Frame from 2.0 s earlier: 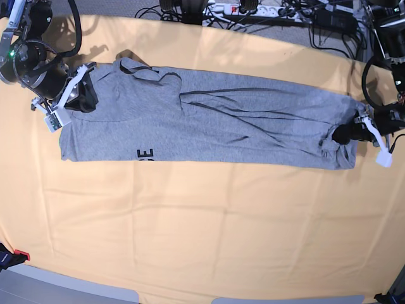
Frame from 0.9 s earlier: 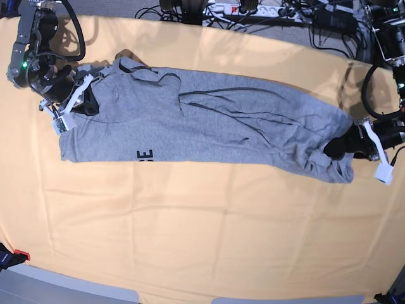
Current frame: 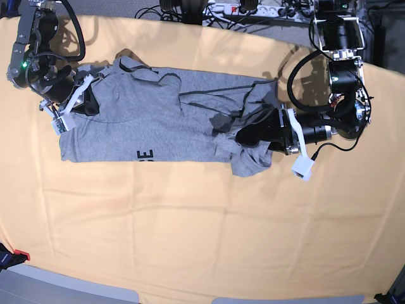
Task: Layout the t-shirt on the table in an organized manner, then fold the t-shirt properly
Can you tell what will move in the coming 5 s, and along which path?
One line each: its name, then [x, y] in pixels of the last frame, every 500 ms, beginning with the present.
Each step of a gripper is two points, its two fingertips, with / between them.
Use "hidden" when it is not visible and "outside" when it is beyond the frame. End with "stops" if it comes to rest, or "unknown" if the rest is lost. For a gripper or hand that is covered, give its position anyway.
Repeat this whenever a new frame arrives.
grey t-shirt: [167, 117] [163, 116] [165, 116] [165, 116] [165, 116] [165, 116] [158, 113] [130, 118] [127, 124] [146, 125] [168, 126]
robot's left gripper: [243, 142]/[242, 140] [223, 144]/[213, 130] [212, 153]/[207, 145] [268, 164]/[268, 164] [313, 168]/[313, 168] [313, 168]/[313, 168] [313, 168]/[313, 168] [313, 168]/[313, 168] [312, 168]/[312, 168] [302, 161]/[302, 161] [302, 161]/[302, 161]
robot's right gripper: [102, 108]/[101, 109] [102, 108]/[101, 108] [102, 107]/[101, 108] [82, 132]/[64, 139] [59, 118]/[45, 115] [94, 106]/[85, 107] [82, 117]/[81, 117] [49, 130]/[47, 130] [59, 144]/[56, 146] [131, 140]/[129, 143] [184, 135]/[182, 138]

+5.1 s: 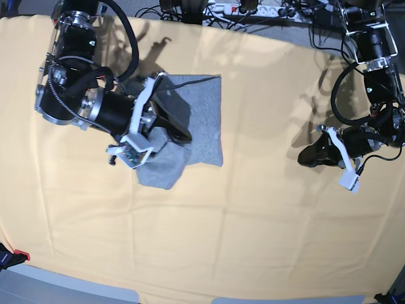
grey t-shirt: [173, 127] [180, 127] [182, 125] [182, 125] [182, 125] [182, 125] [182, 125] [185, 129] [191, 137] [196, 131] [197, 129]
robot's left gripper: [302, 161]/[302, 160] [303, 160]/[303, 160] [303, 160]/[303, 160] [299, 163]/[299, 163] [248, 165]/[248, 165] [197, 172]/[192, 149] [196, 168]/[189, 148] [198, 181]/[197, 180] [242, 210]/[241, 209] [254, 189]/[246, 179] [252, 181]/[244, 161]
robot's right gripper: [194, 137]/[192, 141] [235, 116]/[218, 152] [223, 114]/[207, 144] [211, 124]/[193, 152] [150, 138]/[128, 157] [147, 113]/[125, 130] stops

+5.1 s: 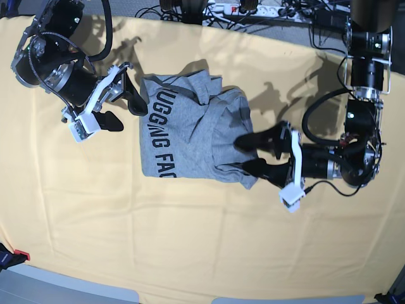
grey t-shirt: [197, 129] [197, 129] [197, 129] [197, 129] [199, 128] [203, 125] stops
robot's left gripper: [248, 168]/[240, 146] [234, 114]/[227, 86] [245, 113]/[233, 88] [237, 111]/[227, 94] [234, 91]/[233, 89] [252, 88]/[252, 87] [266, 86]/[266, 84] [273, 91]/[272, 90] [275, 99]/[275, 98] [244, 81]/[244, 81] [216, 60]/[215, 60]
robot's right gripper: [147, 113]/[126, 131] [147, 114]/[125, 131] [147, 114]/[125, 131] [147, 114]/[125, 131] [147, 114]/[125, 131] [147, 114]/[125, 131] [147, 114]/[125, 131] [147, 114]/[125, 131] [142, 120]/[128, 131] [145, 145]/[144, 145] [154, 191]/[153, 192]

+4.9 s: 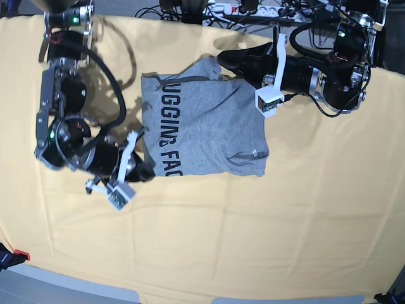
grey t-shirt: [204, 123] [204, 123] [204, 122] [200, 121] [208, 123] [210, 123] [211, 121] [211, 113] stops
robot's left gripper: [222, 60]/[222, 59] [213, 48]/[213, 47] [218, 64]/[218, 64] [235, 97]/[235, 97] [250, 146]/[250, 146] [285, 175]/[284, 175] [301, 175]/[300, 174] [296, 163]/[296, 163] [292, 164]/[292, 164] [271, 111]/[271, 111] [300, 68]/[300, 68]
robot's right gripper: [156, 177]/[155, 178] [169, 186]/[168, 187] [169, 164]/[169, 165] [151, 139]/[151, 140] [159, 102]/[159, 103] [136, 136]/[136, 137] [158, 96]/[158, 97] [180, 52]/[180, 53] [157, 90]/[156, 91] [119, 82]/[118, 83] [84, 31]/[83, 32]

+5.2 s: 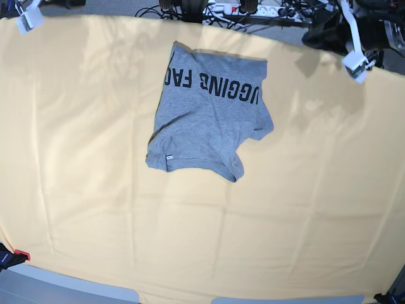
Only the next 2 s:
robot's left gripper: [306, 38]/[306, 38] outside outside outside [269, 13]/[269, 13]
robot's right gripper: [85, 4]/[85, 4] outside outside outside outside

